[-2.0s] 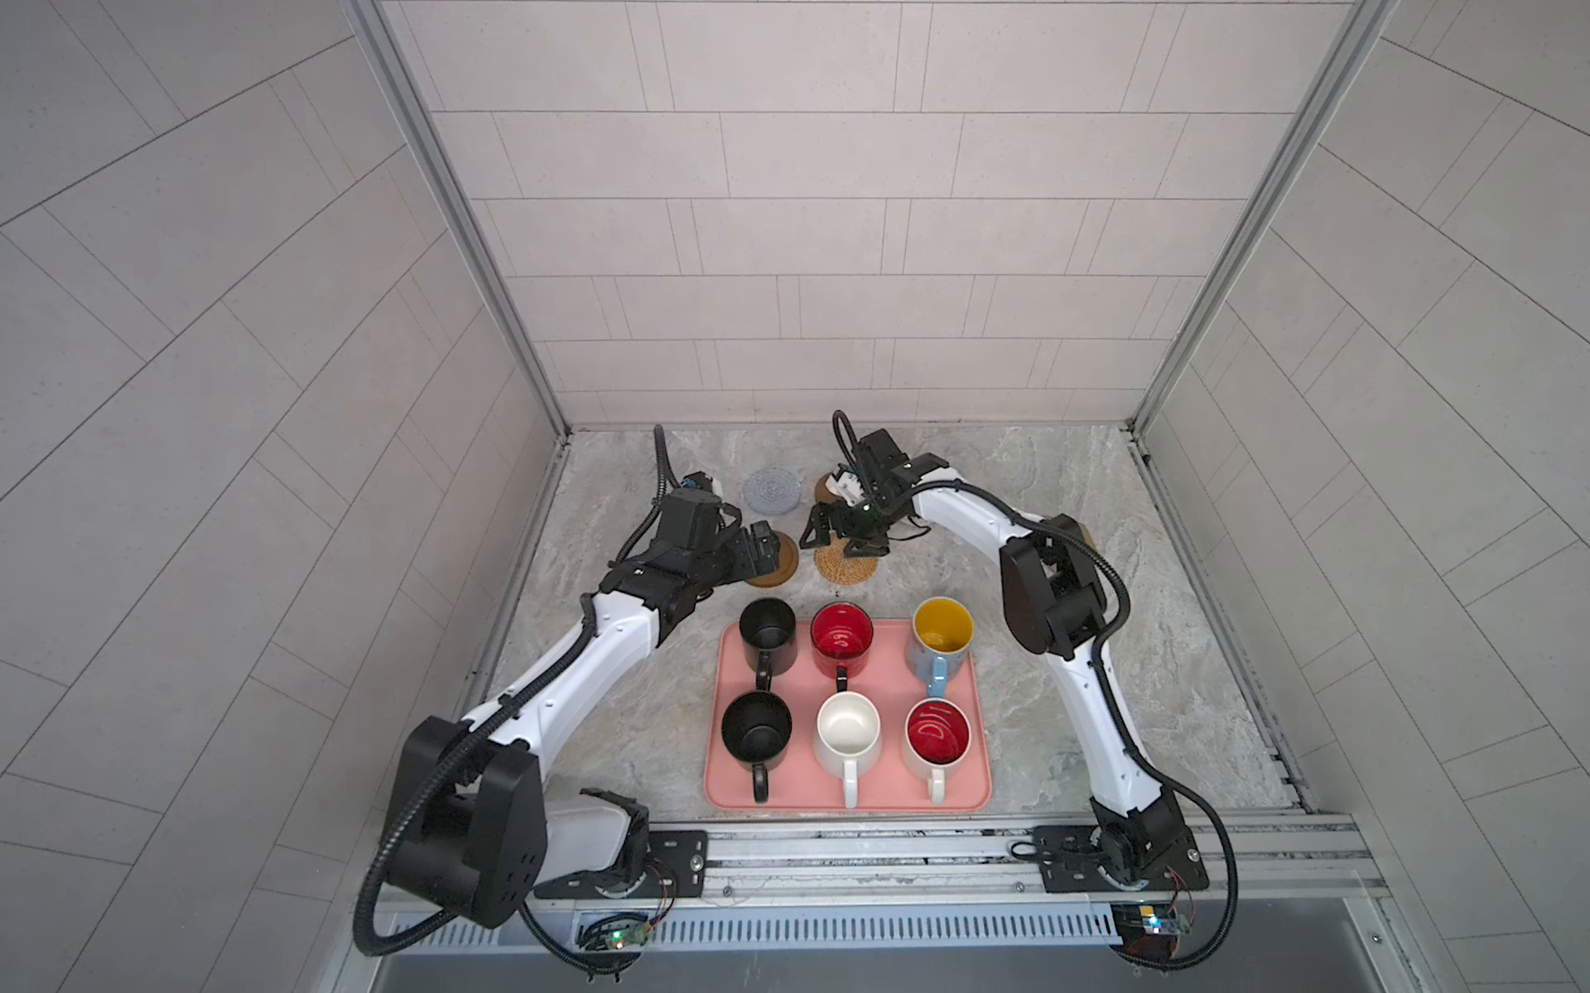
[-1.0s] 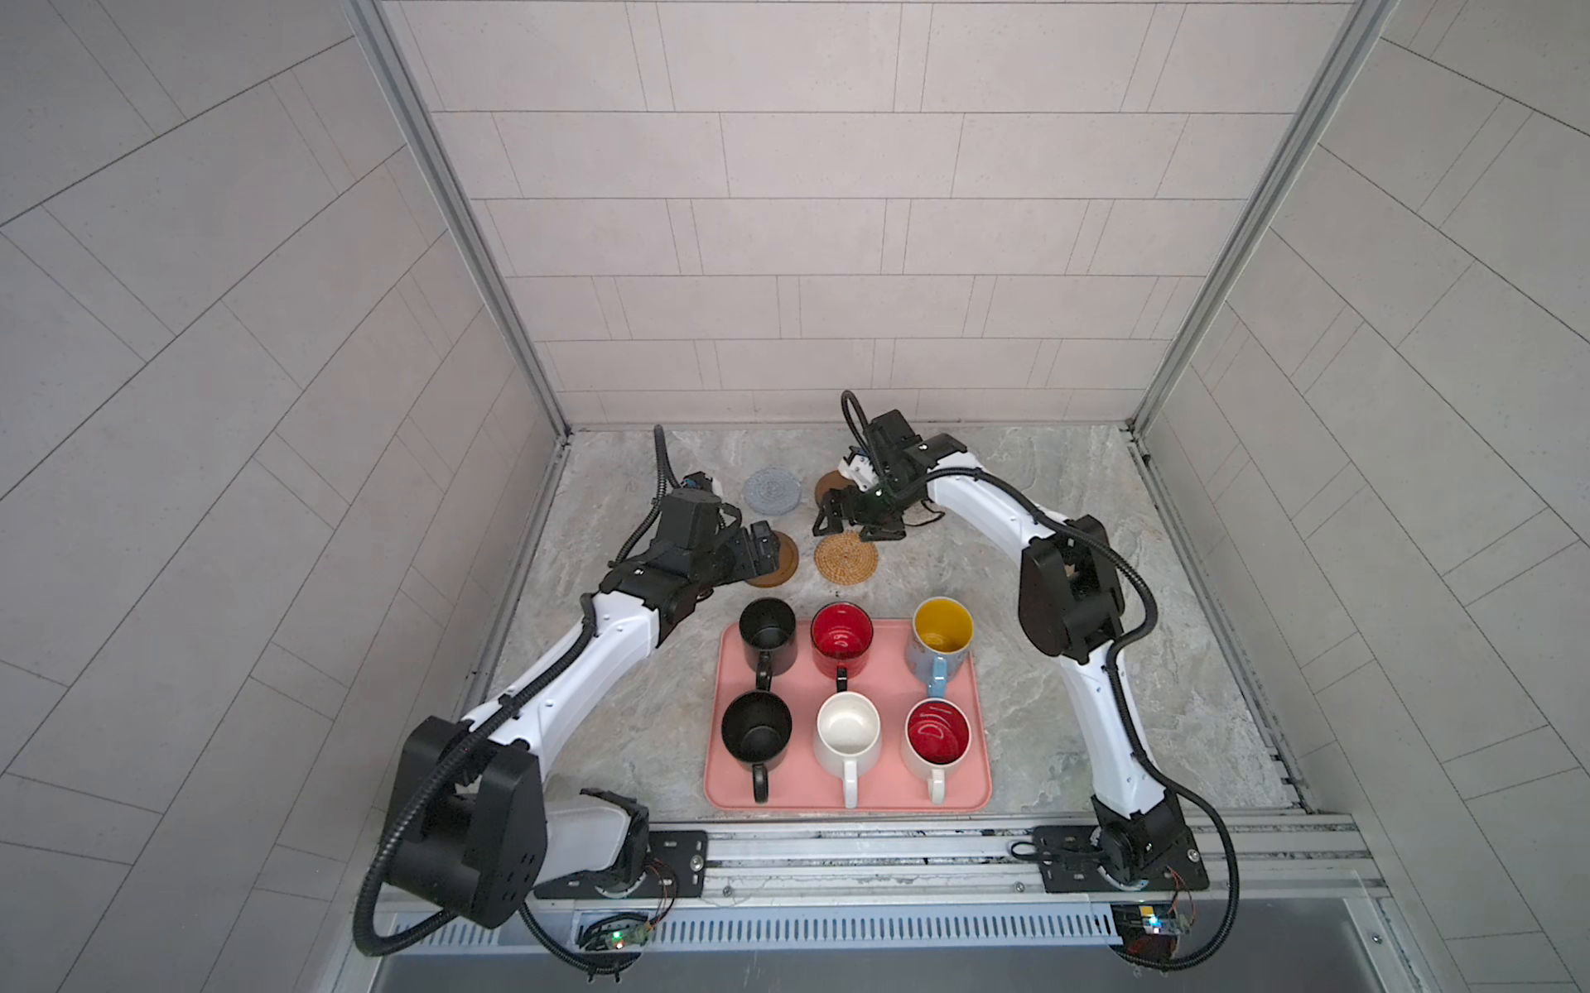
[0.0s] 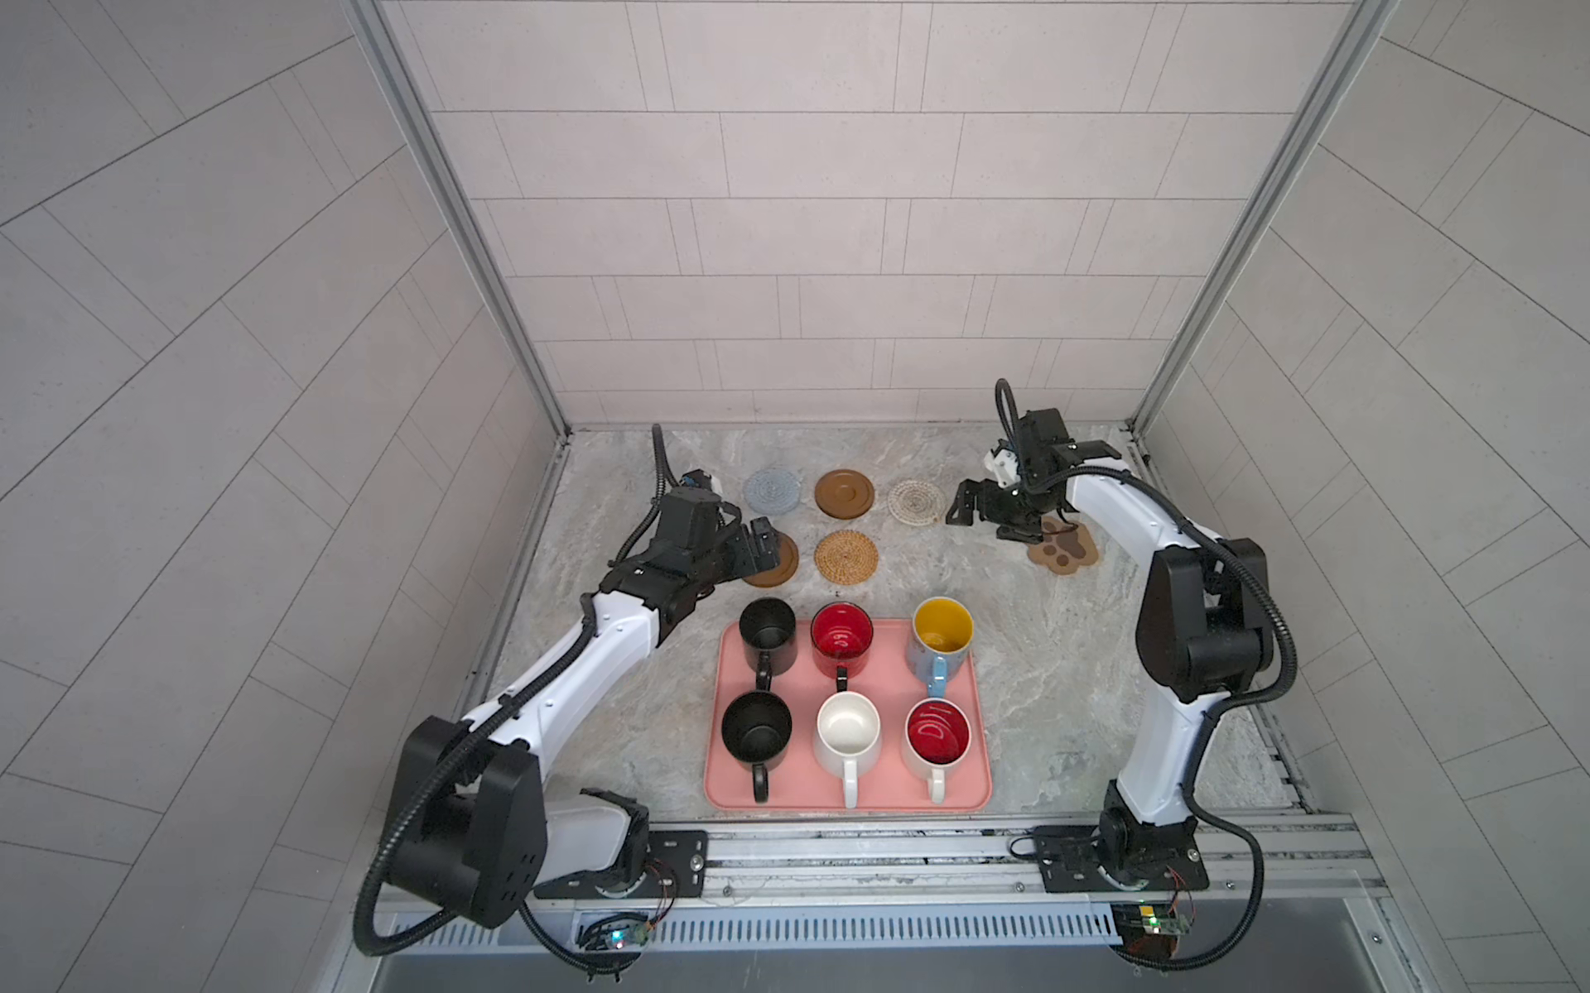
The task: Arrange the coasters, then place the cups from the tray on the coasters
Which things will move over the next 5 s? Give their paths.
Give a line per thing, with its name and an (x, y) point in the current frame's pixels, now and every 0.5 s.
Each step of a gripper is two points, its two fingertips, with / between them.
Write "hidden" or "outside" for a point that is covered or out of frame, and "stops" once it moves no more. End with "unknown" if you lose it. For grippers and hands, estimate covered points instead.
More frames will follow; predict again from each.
paw-shaped cork coaster: (1061, 544) (1061, 544) (1061, 544) (1061, 544) (1061, 544) (1061, 544) (1061, 544) (1061, 546) (1053, 552) (1029, 575) (1002, 576)
right gripper: (949, 521)/(999, 536) (995, 521)/(1042, 544) (1040, 511)/(1087, 541) (1057, 506)/(1101, 541) (1070, 501)/(1108, 531) (1066, 499)/(1106, 529) (1063, 502)/(1105, 532) (1058, 511)/(1100, 539) (1045, 520)/(1090, 549) (1024, 543)/(1069, 575) (1002, 546)/(1044, 581)

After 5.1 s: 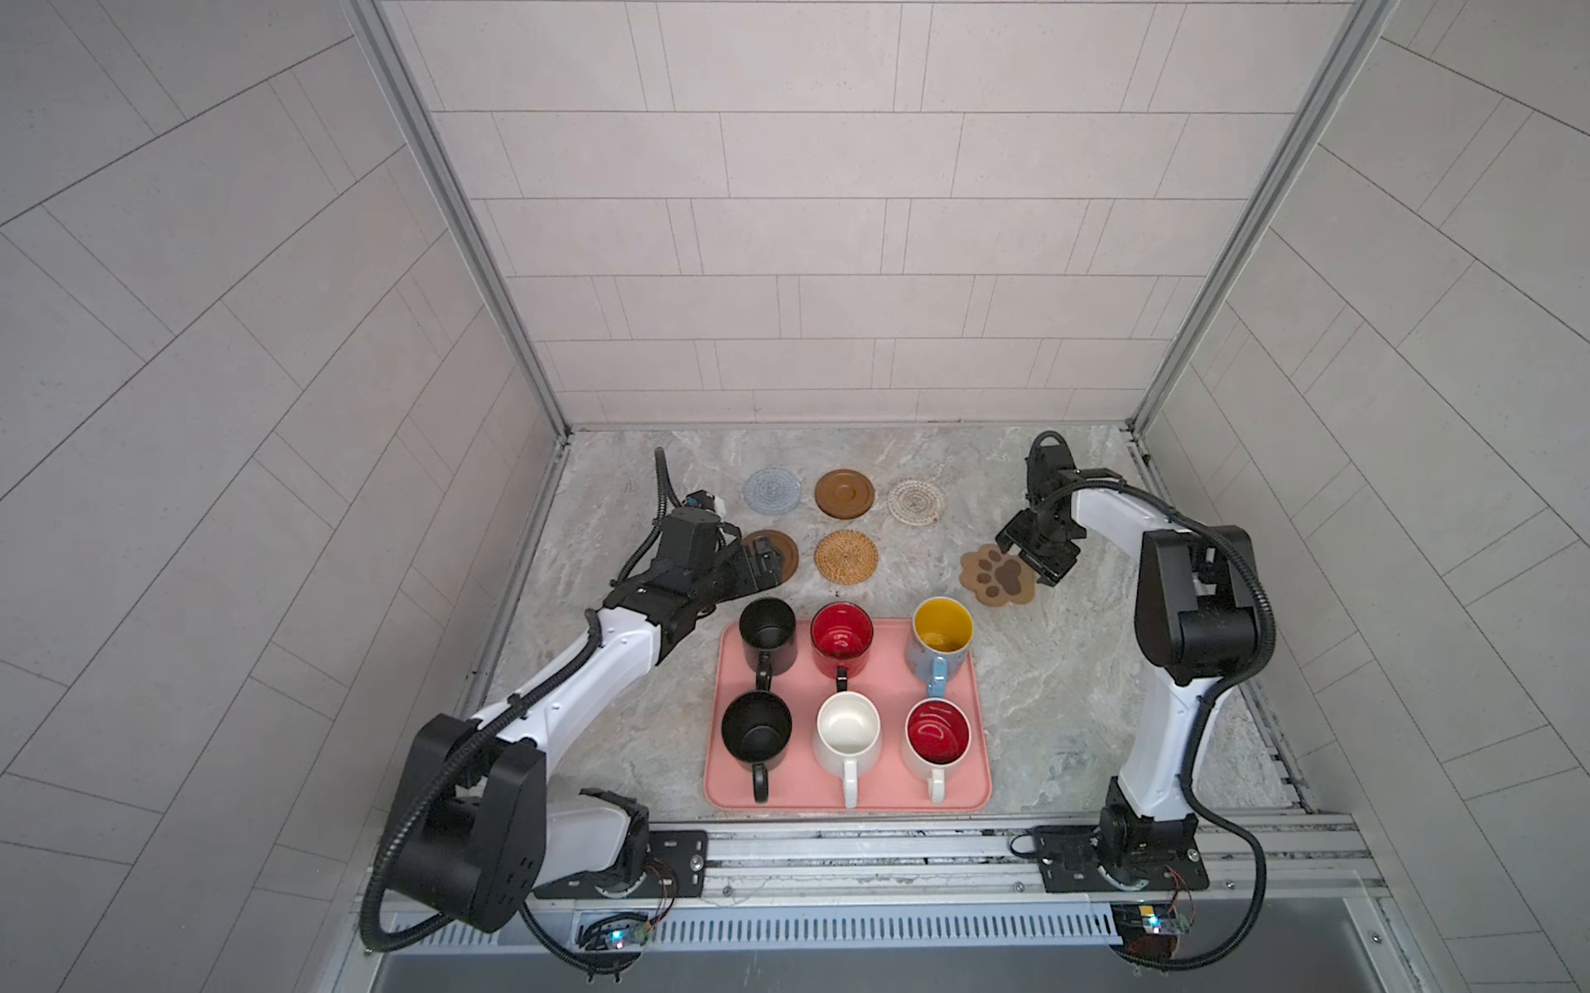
paw-shaped cork coaster: (999, 576) (998, 575) (995, 574) (991, 572) (975, 567) (965, 564) (956, 563) (944, 561) (934, 564) stops
right gripper: (999, 546)/(1041, 581) (1004, 534)/(1046, 564) (1004, 550)/(1040, 576) (1000, 563)/(1032, 584) (982, 559)/(1015, 577) (975, 555)/(1005, 572) (963, 553)/(996, 568) (951, 551)/(984, 564) (939, 551)/(971, 564) stops

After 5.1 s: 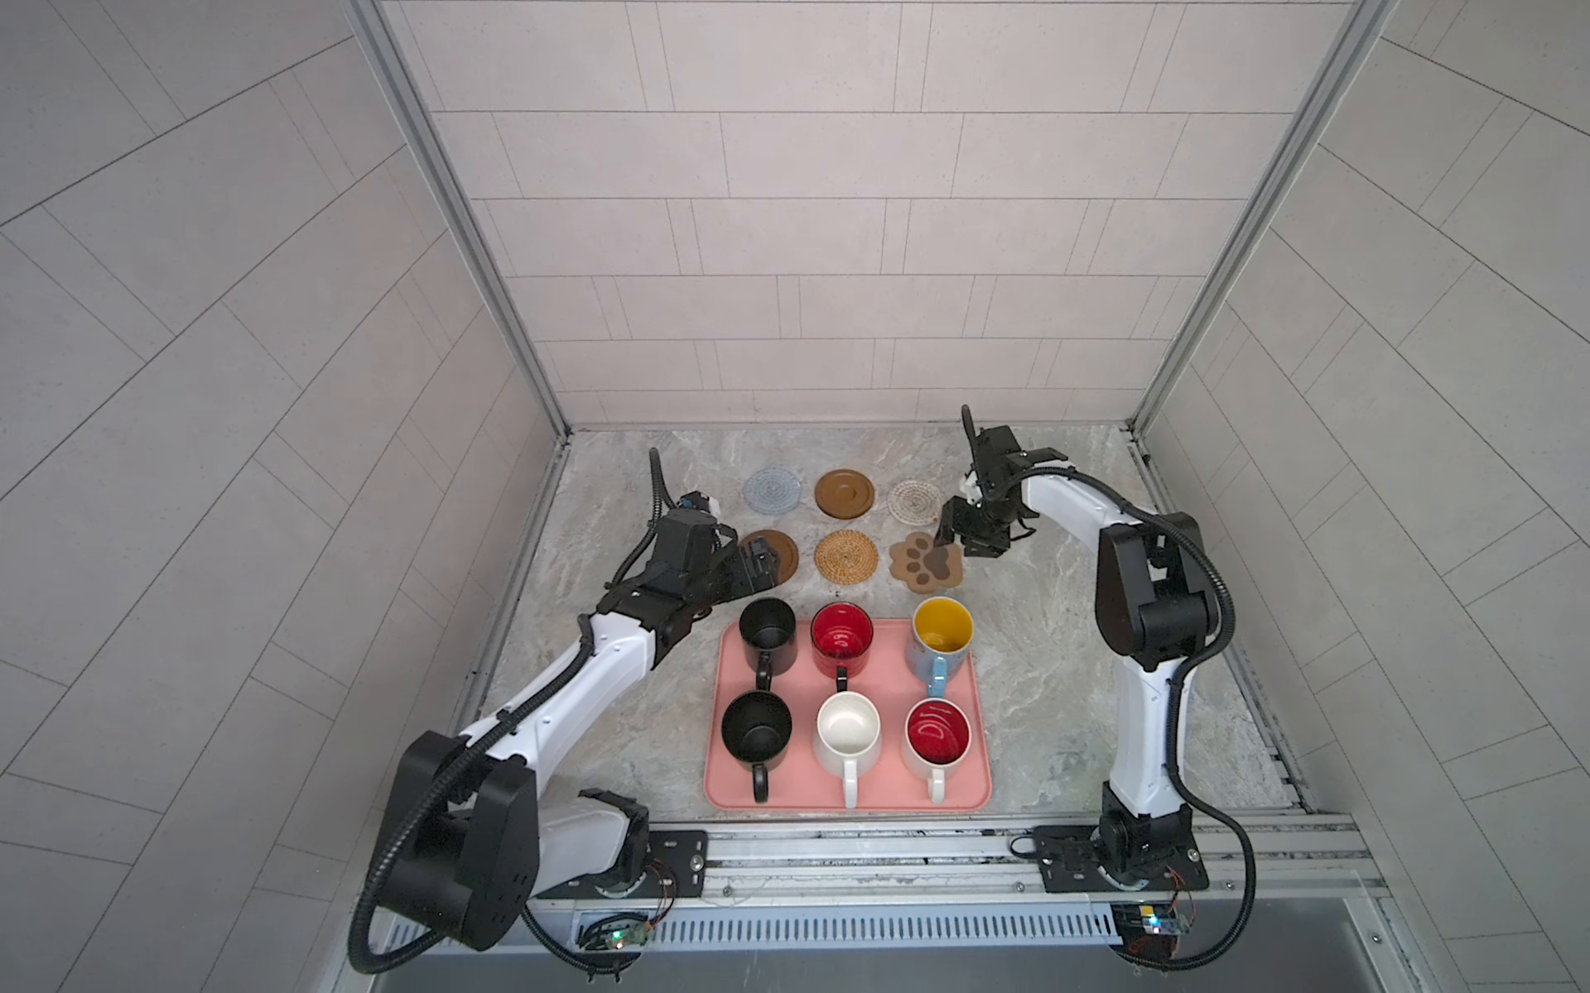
left gripper: (770, 546)/(778, 576) (768, 544)/(775, 575) (764, 529)/(771, 562) (762, 502)/(769, 538) (758, 481)/(766, 520) (758, 476)/(765, 513) (756, 471)/(761, 508) stops
right gripper: (937, 541)/(969, 554) (953, 514)/(987, 527) (954, 505)/(988, 518) (932, 507)/(965, 522) (912, 500)/(945, 517) (894, 494)/(927, 512) (885, 490)/(916, 509) (883, 484)/(913, 501) stops

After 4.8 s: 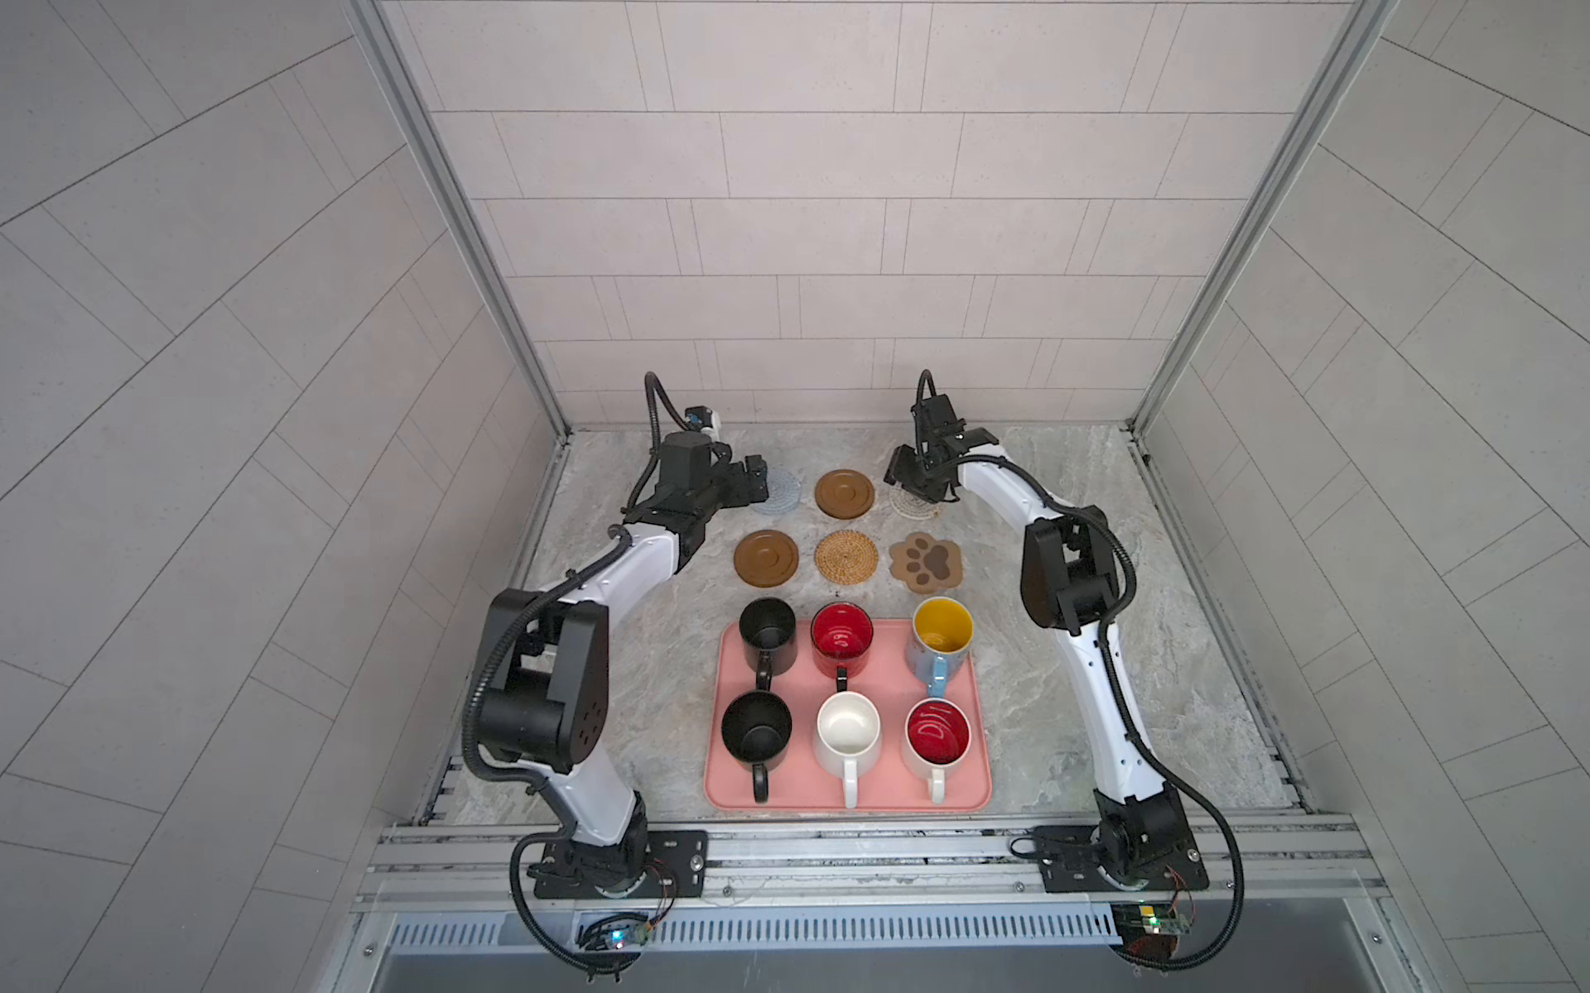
left gripper: (763, 462)/(768, 499) (763, 459)/(765, 496) (753, 449)/(758, 487) (746, 467)/(751, 506) (745, 516)/(748, 556) (758, 529)/(760, 571) (758, 526)/(760, 568) (749, 537)/(754, 581) stops
right gripper: (887, 479)/(917, 496) (887, 472)/(917, 489) (907, 434)/(939, 447) (940, 469)/(959, 484) (966, 551)/(979, 573) (957, 611)/(969, 638) (944, 633)/(957, 660) (938, 650)/(950, 677) (927, 665)/(939, 690) stops

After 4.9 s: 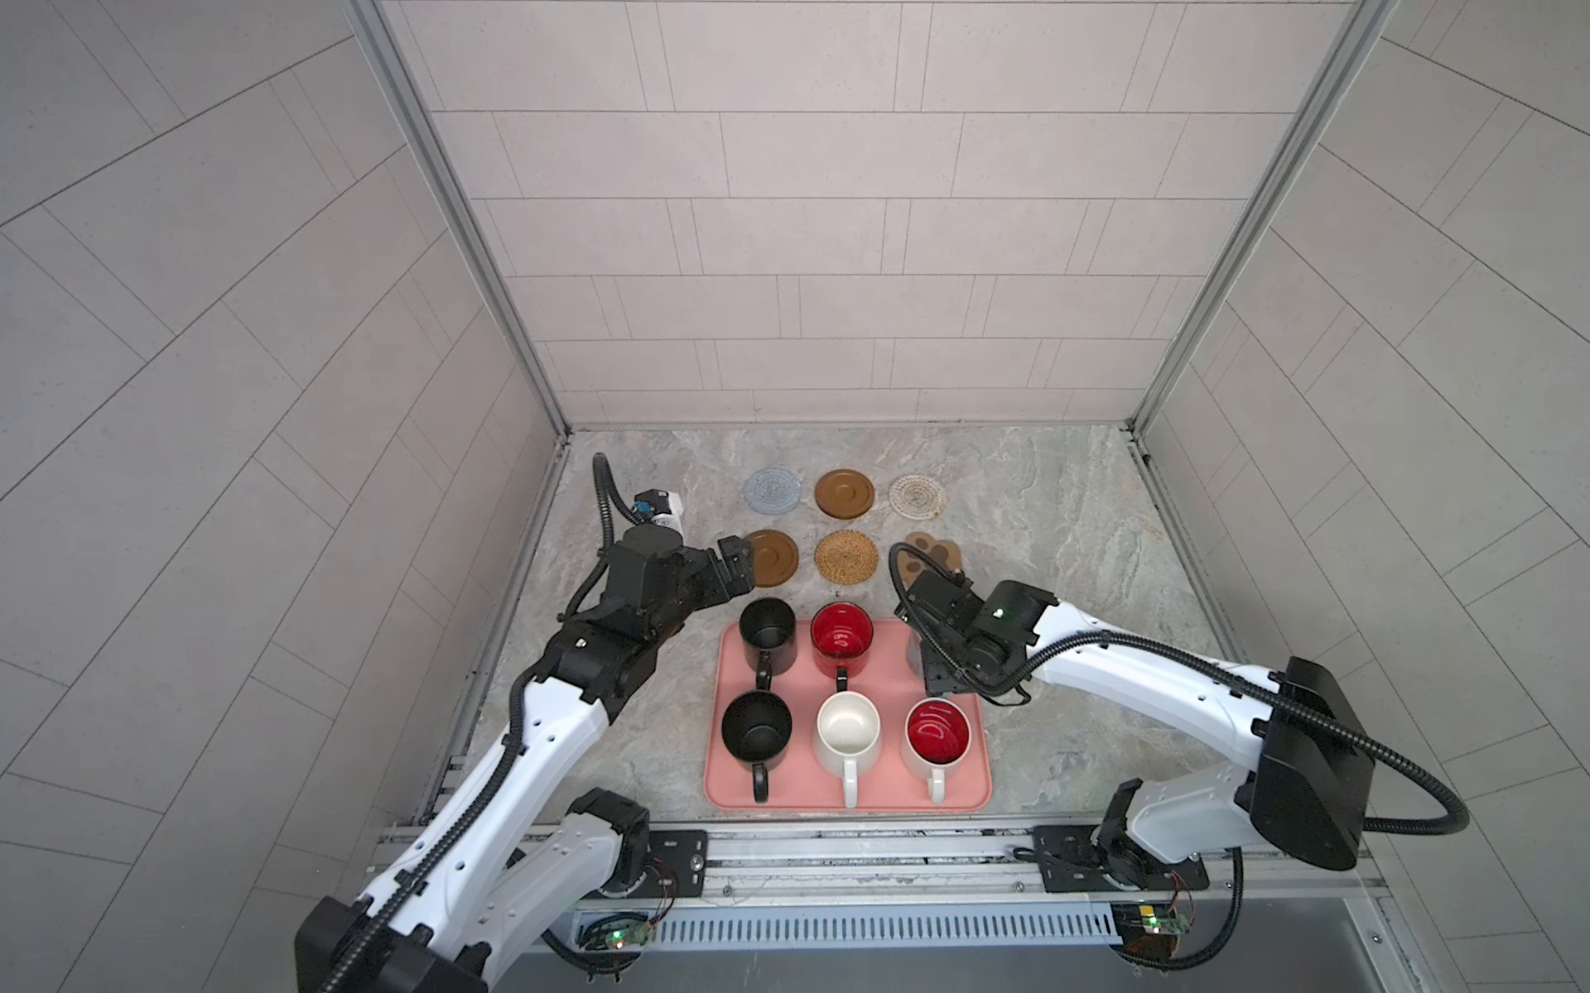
blue mug with yellow inside: (939, 640) (939, 640) (939, 640) (939, 640) (939, 640) (941, 639) (942, 638) (942, 637) (939, 622) (936, 600) (932, 578)
right gripper: (924, 675)/(939, 695) (924, 674)/(939, 691) (924, 673)/(939, 688) (924, 673)/(939, 688) (927, 675)/(940, 689) (931, 679)/(943, 690) (933, 682)/(944, 690) (934, 681)/(944, 689) (933, 669)/(943, 676) (930, 650)/(941, 658) (927, 632)/(939, 639)

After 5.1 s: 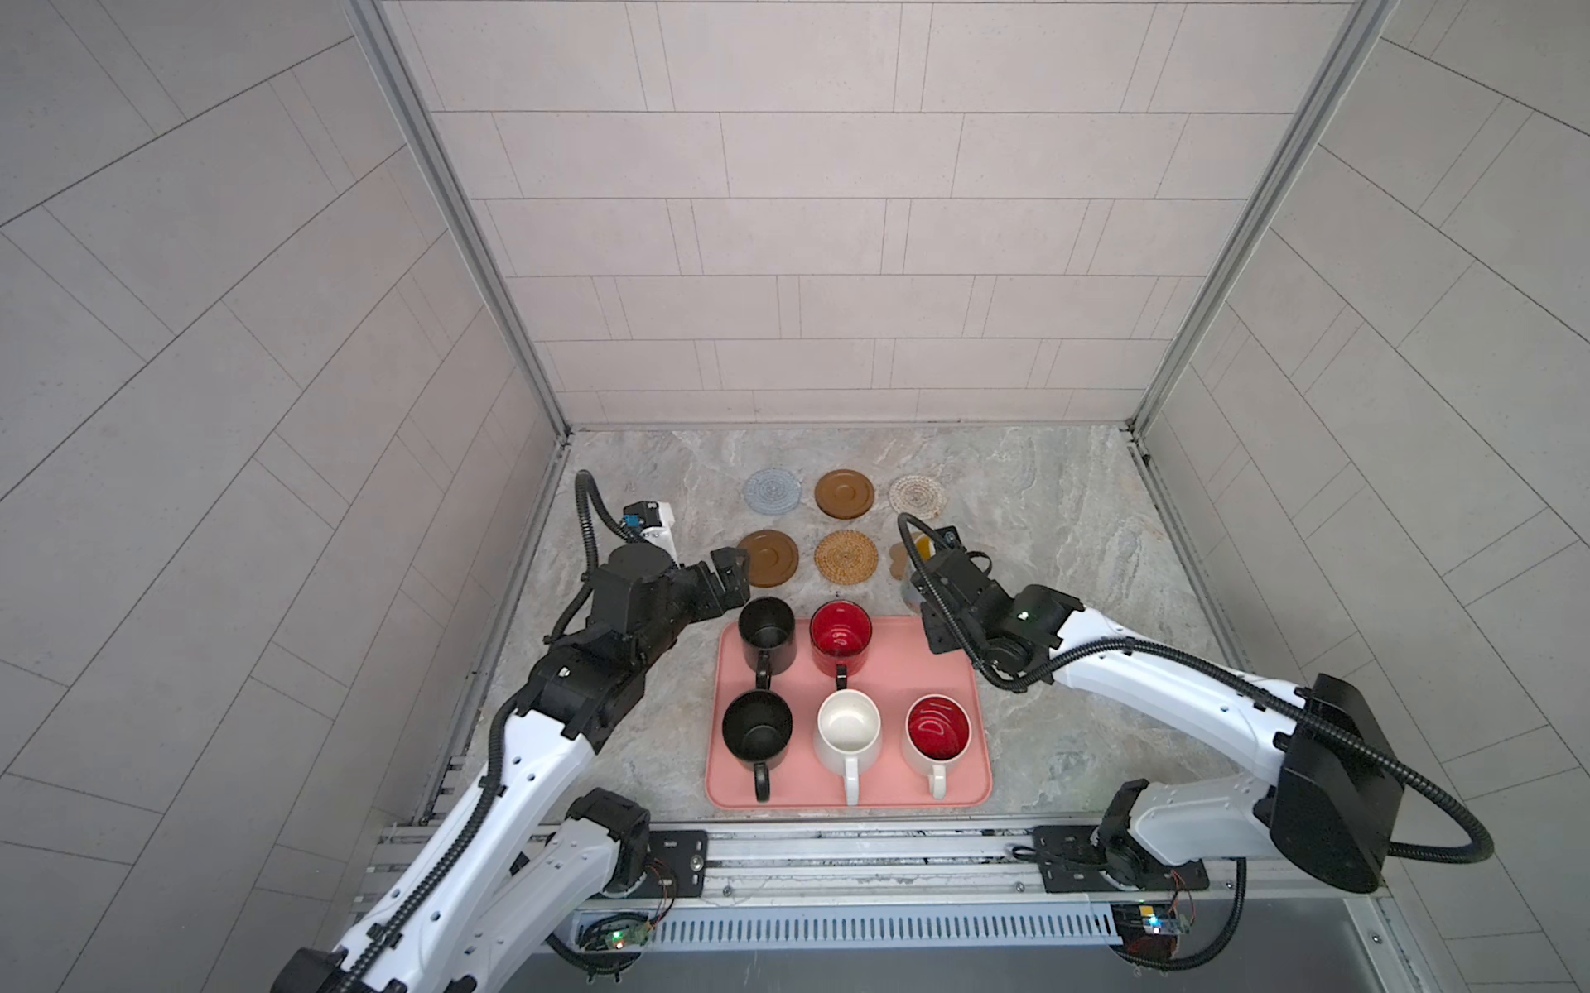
blue mug with yellow inside: (932, 573) (942, 539) (944, 495) (926, 473) (916, 457) (919, 460) (922, 467) stops
right gripper: (927, 628)/(939, 636) (937, 588)/(949, 596) (943, 535)/(955, 540) (930, 504)/(943, 509) (923, 483)/(935, 488) (926, 482)/(939, 487) (929, 487)/(942, 492) (929, 489)/(942, 494) (929, 491)/(942, 496) (932, 489)/(948, 498) (939, 488)/(956, 501)

